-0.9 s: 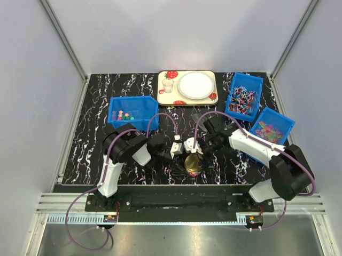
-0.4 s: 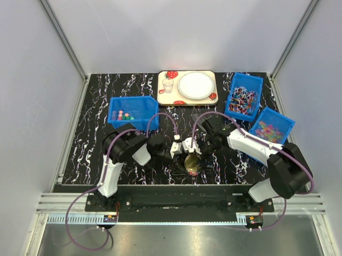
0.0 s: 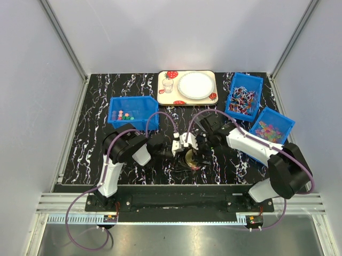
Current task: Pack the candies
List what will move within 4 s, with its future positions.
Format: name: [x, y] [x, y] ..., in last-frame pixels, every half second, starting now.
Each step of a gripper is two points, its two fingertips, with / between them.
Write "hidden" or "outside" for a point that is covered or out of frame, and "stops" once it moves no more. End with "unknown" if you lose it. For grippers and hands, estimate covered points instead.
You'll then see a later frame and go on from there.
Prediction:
candy jar with gold lid: [193, 160] [192, 156] [193, 154] stops
robot's left gripper: [193, 155]/[193, 168] [191, 149]/[193, 162] [190, 147]/[192, 160] [190, 147]/[193, 160] [190, 147]/[193, 162] [186, 150]/[189, 166] [178, 147]/[181, 165] [162, 103]/[173, 119] [102, 89]/[124, 96]
robot's right gripper: [196, 166]/[194, 150] [190, 158]/[193, 143] [186, 155]/[191, 139] [192, 145]/[197, 129] [200, 139]/[207, 122] [201, 138]/[209, 121] [203, 134]/[212, 117] [209, 115]/[224, 102] [227, 96]/[249, 88]

